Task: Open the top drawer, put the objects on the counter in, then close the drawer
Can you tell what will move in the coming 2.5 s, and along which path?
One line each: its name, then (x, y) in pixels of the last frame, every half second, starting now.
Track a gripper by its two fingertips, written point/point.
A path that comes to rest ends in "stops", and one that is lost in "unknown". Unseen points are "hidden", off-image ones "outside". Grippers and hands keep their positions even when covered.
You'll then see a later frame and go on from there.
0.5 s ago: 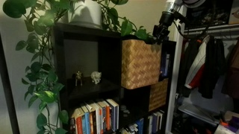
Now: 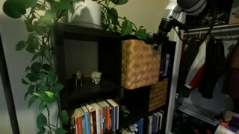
gripper: (155, 50)/(155, 50) (150, 50)/(150, 50) (146, 50)/(146, 50) (144, 50)/(143, 50) (144, 50)/(144, 50) (148, 50)/(144, 50)

